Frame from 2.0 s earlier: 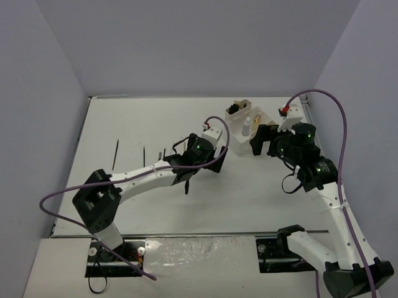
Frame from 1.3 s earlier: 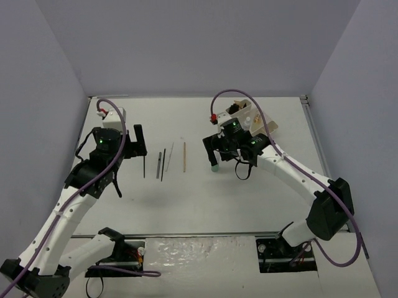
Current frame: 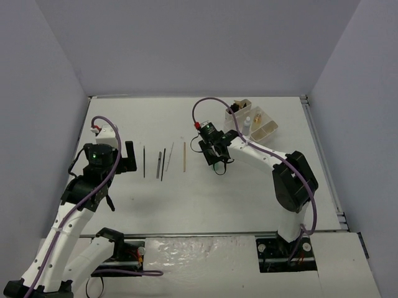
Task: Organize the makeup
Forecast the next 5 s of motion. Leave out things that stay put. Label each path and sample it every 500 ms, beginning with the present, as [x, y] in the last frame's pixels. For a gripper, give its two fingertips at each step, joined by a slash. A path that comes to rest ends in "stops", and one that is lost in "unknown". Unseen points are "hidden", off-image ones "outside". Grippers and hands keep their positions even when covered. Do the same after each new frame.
green bottle with white cap: [215, 165] hidden hidden [238, 130] stops
robot's left gripper: [105, 158]/[131, 156] [105, 158]/[132, 157] [106, 158]/[132, 157] [106, 158]/[132, 157] [105, 158]/[132, 157] [106, 158]/[132, 157] [106, 158]/[132, 157] [109, 159]/[135, 158] [114, 161]/[139, 160] [103, 159]/[124, 153] [109, 160]/[122, 156]
robot's right gripper: [212, 162]/[218, 159] [222, 132]/[228, 130] [243, 115]/[249, 114] [238, 125]/[244, 125] [236, 130]/[242, 130] [234, 133]/[241, 133] [234, 132]/[243, 131] [235, 115]/[254, 114] [254, 120]/[281, 119] [265, 138]/[293, 138] [258, 145]/[284, 142]

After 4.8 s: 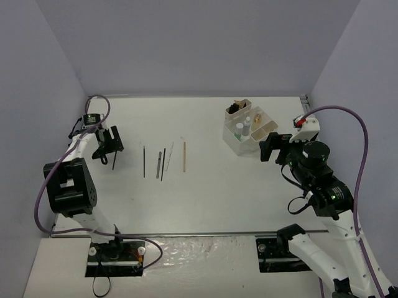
tapered black makeup brush: [116, 155] [116, 154] [123, 151] [155, 145] [198, 142] [208, 140] [210, 140] [215, 137] [256, 119] [274, 112] [272, 122]
robot's left gripper: [104, 156]/[121, 151] [112, 158]/[119, 156] [120, 156]/[121, 156] [157, 134]/[158, 135] [198, 147]/[199, 147] [205, 144]/[206, 144] [207, 144]/[208, 144] [194, 142]/[211, 151] [130, 142]/[154, 143] [122, 160]/[146, 161] [121, 160]/[145, 161]
robot's right gripper: [261, 143]/[287, 141] [259, 145]/[285, 142] [256, 146]/[282, 143] [231, 149]/[252, 143] [216, 137]/[231, 130] [211, 132]/[220, 129] [210, 130]/[213, 128] [215, 127]/[216, 126] [266, 110]/[268, 110] [280, 101]/[282, 102] [274, 118]/[276, 118]

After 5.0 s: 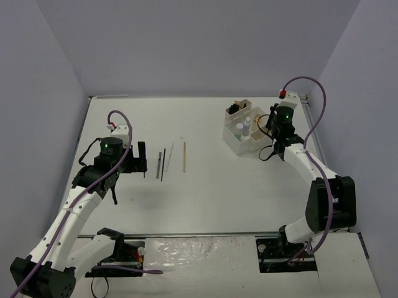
slim black makeup brush: [144, 162] [144, 162] [144, 162] [144, 162] [143, 162] [145, 162] [163, 158] [185, 154] [206, 150] [208, 151] [238, 132]
robot's left gripper: [121, 160]/[145, 161] [122, 162]/[146, 163] [133, 165]/[151, 163] [142, 164]/[149, 163] [140, 166]/[146, 165] [146, 164]/[147, 164] [171, 146]/[173, 147] [197, 156]/[198, 157] [202, 156]/[203, 157] [203, 155]/[205, 157] [169, 146]/[192, 155]
robot's right gripper: [274, 117]/[276, 117] [266, 117]/[281, 120] [281, 105]/[307, 111] [282, 126]/[308, 132] [280, 128]/[306, 133] [273, 130]/[298, 133] [244, 137]/[262, 134] [218, 143]/[231, 137] [207, 145]/[214, 141] [209, 141]/[210, 141] [241, 123]/[243, 123]

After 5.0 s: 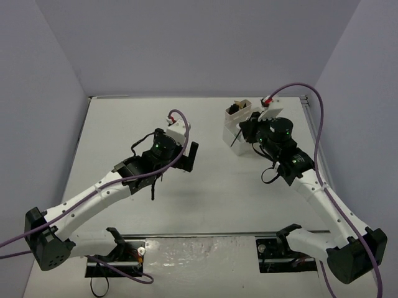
slim black makeup brush: [241, 130] [275, 117] [273, 119] stops
robot's left gripper: [169, 146]/[192, 155] [127, 152]/[152, 153] [125, 159]/[149, 159] [125, 159]/[149, 159] [128, 160]/[152, 161] [145, 162]/[166, 162] [161, 166]/[168, 166] [161, 174]/[166, 174] stops
robot's right gripper: [242, 123]/[243, 123] [281, 107]/[283, 107] [279, 107]/[281, 107] [273, 111]/[276, 111] [267, 112]/[282, 115] [281, 105]/[308, 110] [283, 126]/[310, 132] [280, 129]/[307, 134] stops

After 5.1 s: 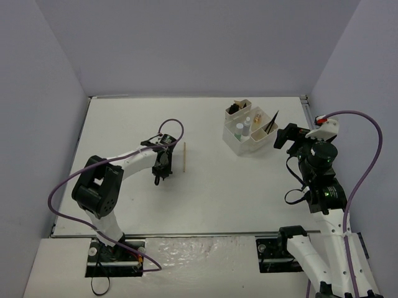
black makeup pencil: [165, 165] hidden [198, 138] [205, 145] [212, 152] [225, 143] [250, 127] [270, 122] [277, 122] [277, 126] [277, 128]
robot's left gripper: [163, 176]/[164, 176] [163, 166]/[164, 166] [189, 154]/[190, 155] [204, 159]/[204, 160] [207, 158]/[208, 159] [197, 150]/[212, 165] [151, 147]/[174, 154] [124, 160]/[149, 161] [125, 161]/[149, 162] [130, 164]/[152, 164] [143, 167]/[158, 166]
robot's right gripper: [279, 130]/[306, 135] [269, 132]/[295, 134] [238, 136]/[256, 130] [222, 140]/[234, 133] [222, 137]/[226, 135] [226, 134]/[227, 134] [268, 109]/[270, 109] [280, 108]/[282, 109] [273, 115]/[275, 116] [267, 116]/[284, 120] [286, 108]/[313, 115]

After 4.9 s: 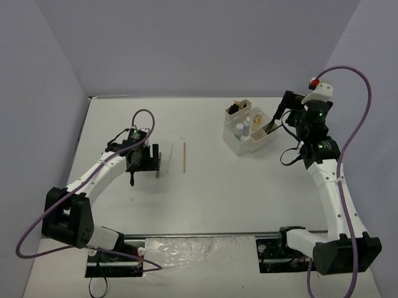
grey eyebrow pen: [159, 165] [159, 165] [159, 165] hidden [215, 161] [217, 160] [219, 159] [227, 154] [240, 146] [254, 138] [259, 137]
robot's left gripper: [140, 169]/[157, 168] [153, 167]/[162, 167] [159, 170]/[160, 170] [175, 157]/[177, 158] [205, 162]/[206, 164] [213, 160]/[214, 162] [215, 160]/[216, 163] [194, 147]/[212, 165] [151, 159]/[174, 166] [145, 165]/[168, 170] [146, 169]/[168, 172]
robot's right gripper: [281, 105]/[306, 112] [282, 124]/[308, 131] [276, 128]/[302, 134] [250, 136]/[270, 133] [226, 150]/[239, 143] [223, 154]/[231, 148] [225, 152]/[227, 151] [241, 136]/[243, 136] [265, 127]/[267, 127] [263, 131]/[265, 131] [258, 130]/[269, 130]

